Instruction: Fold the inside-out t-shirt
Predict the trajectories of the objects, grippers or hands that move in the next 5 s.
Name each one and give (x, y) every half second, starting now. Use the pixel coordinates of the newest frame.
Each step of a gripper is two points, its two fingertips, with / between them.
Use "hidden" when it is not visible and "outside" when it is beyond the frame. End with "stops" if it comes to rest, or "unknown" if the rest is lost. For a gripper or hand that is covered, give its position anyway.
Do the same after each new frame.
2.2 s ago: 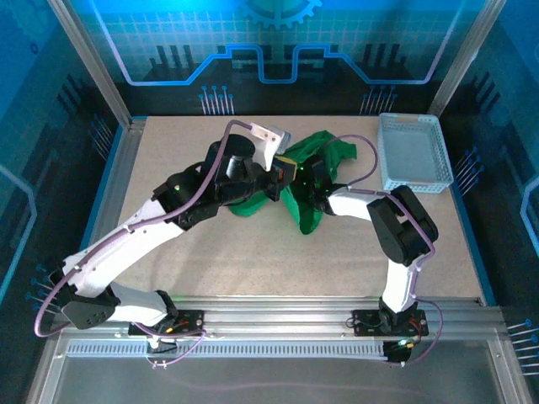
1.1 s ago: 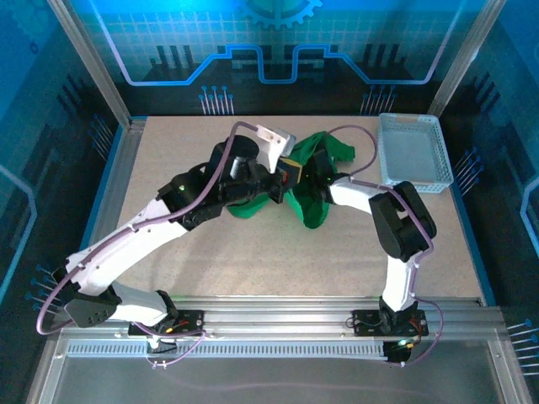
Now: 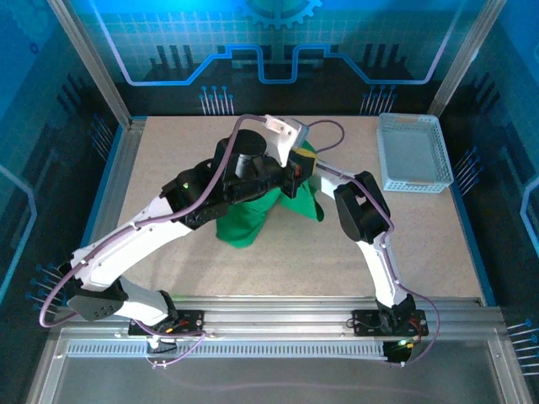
green t-shirt: (271, 195) (265, 202) (264, 195) (264, 201) (264, 206) (266, 211) (271, 217) (276, 221) (279, 223) (277, 197) (276, 199)
robot's left gripper: (316, 158)/(316, 158) (294, 154)/(295, 154) (232, 138)/(232, 138) (229, 170)/(229, 170) (232, 182)/(251, 181) (256, 168)/(270, 169) (245, 155)/(246, 155) (220, 184)/(240, 180) (260, 185)/(275, 182) (247, 170)/(247, 170) (240, 166)/(241, 166)
robot's right gripper: (284, 179)/(310, 186) (282, 184)/(302, 190) (298, 195)/(298, 195) (284, 186)/(285, 186) (276, 183)/(277, 183) (272, 187)/(272, 187) (272, 196)/(273, 196) (286, 182)/(286, 181) (283, 180)/(284, 180) (302, 165)/(303, 165) (302, 168)/(302, 168)

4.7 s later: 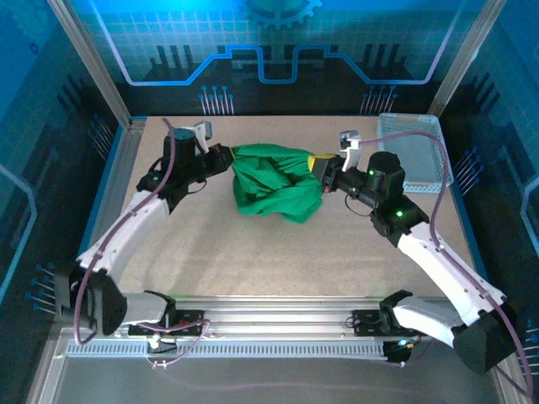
green t-shirt: (276, 181) (276, 212) (275, 211) (275, 202) (277, 206) (278, 216) (277, 216) (277, 216) (274, 209) (274, 213) (279, 223)
robot's left gripper: (231, 153)/(232, 153) (231, 195)/(248, 193) (254, 202)/(272, 199) (244, 192)/(245, 191) (238, 196)/(238, 196) (238, 208)/(238, 208) (240, 206)/(240, 206) (241, 203)/(241, 203) (236, 180)/(236, 180) (245, 185)/(247, 185) (260, 192)/(278, 199)
robot's right gripper: (311, 158)/(312, 158) (297, 186)/(298, 186) (288, 188)/(288, 188) (316, 173)/(316, 173) (321, 180)/(326, 180) (294, 191)/(314, 186) (269, 204)/(286, 193) (281, 198)/(282, 196) (301, 159)/(302, 159) (318, 168)/(318, 168) (305, 169)/(305, 169)

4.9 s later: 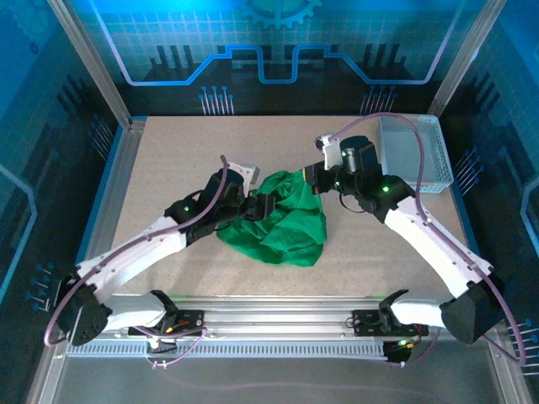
green t-shirt: (279, 223) (281, 222) (284, 221) (280, 219) (274, 217) (264, 211) (257, 206) (251, 212) (248, 213) (286, 217) (308, 225)
robot's left gripper: (251, 195)/(270, 200) (275, 194)/(291, 202) (283, 198)/(289, 202) (280, 191)/(281, 191) (263, 174)/(263, 174) (254, 168)/(254, 168) (225, 156)/(225, 156) (229, 168)/(230, 168) (226, 167)/(226, 166) (219, 160)/(219, 160) (232, 188)/(232, 188)
robot's right gripper: (305, 170)/(306, 170) (303, 166)/(303, 166) (304, 166)/(305, 166) (315, 147)/(315, 147) (287, 176)/(305, 169) (271, 210)/(291, 202) (324, 188)/(326, 188) (282, 198)/(296, 192) (266, 200)/(267, 200) (322, 166)/(322, 166) (298, 187)/(298, 187)

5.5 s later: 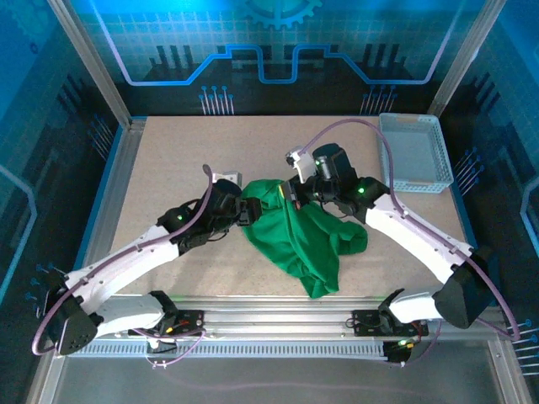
robot's left gripper: (239, 205)/(256, 204) (251, 204)/(267, 202) (260, 205)/(270, 204) (255, 198)/(256, 198) (259, 191)/(259, 191) (262, 195)/(263, 195) (262, 197)/(262, 197) (262, 197)/(263, 197) (248, 194)/(255, 194) (257, 198)/(272, 201) (267, 206)/(270, 207)
robot's right gripper: (281, 187)/(282, 187) (277, 192)/(277, 192) (276, 196)/(277, 195) (280, 194)/(281, 194) (290, 177)/(299, 174) (278, 199)/(289, 194) (271, 202)/(278, 198) (275, 199)/(276, 198) (281, 194)/(282, 194) (281, 190)/(281, 189) (285, 187)/(285, 187)

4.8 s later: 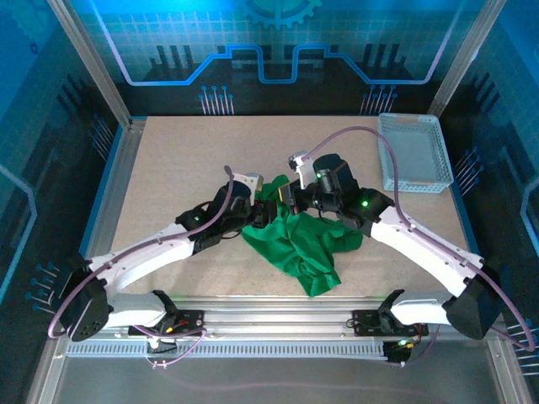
robot's left gripper: (263, 205)/(275, 206) (267, 206)/(267, 206) (264, 208)/(264, 208) (253, 197)/(272, 205) (269, 198)/(272, 200) (276, 201)/(276, 201) (272, 198)/(272, 199) (263, 196)/(263, 196) (241, 193)/(255, 196) (255, 199)/(274, 208) (265, 197)/(266, 198)
robot's right gripper: (281, 190)/(281, 189) (298, 180)/(299, 180) (312, 177)/(312, 177) (287, 192)/(287, 191) (283, 191)/(283, 191) (290, 184)/(298, 181) (285, 201)/(297, 196) (293, 199)/(294, 198) stops

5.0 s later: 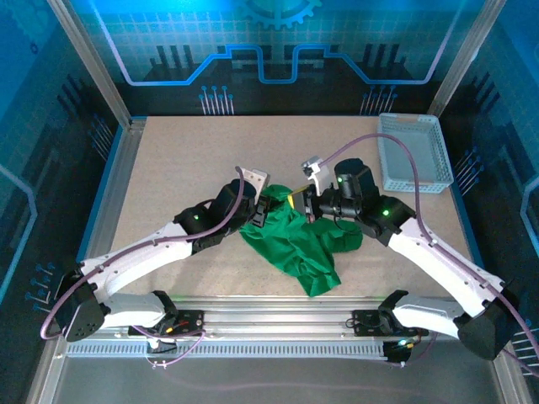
robot's left gripper: (265, 197)/(266, 198) (270, 200)/(270, 201) (273, 203)/(273, 203) (274, 203)/(274, 203) (274, 203)/(275, 203) (256, 194)/(269, 199) (268, 202)/(282, 210) (260, 191)/(266, 193) (276, 205)/(282, 208) (281, 202)/(288, 206) (287, 199)/(287, 200)
robot's right gripper: (291, 196)/(291, 196) (305, 188)/(315, 185) (289, 209)/(301, 198) (281, 210)/(286, 205) (283, 203)/(284, 203) (291, 192)/(291, 192) (290, 187)/(290, 187) (311, 176)/(311, 176) (299, 176)/(299, 176) (295, 176)/(296, 176) (302, 172)/(302, 172)

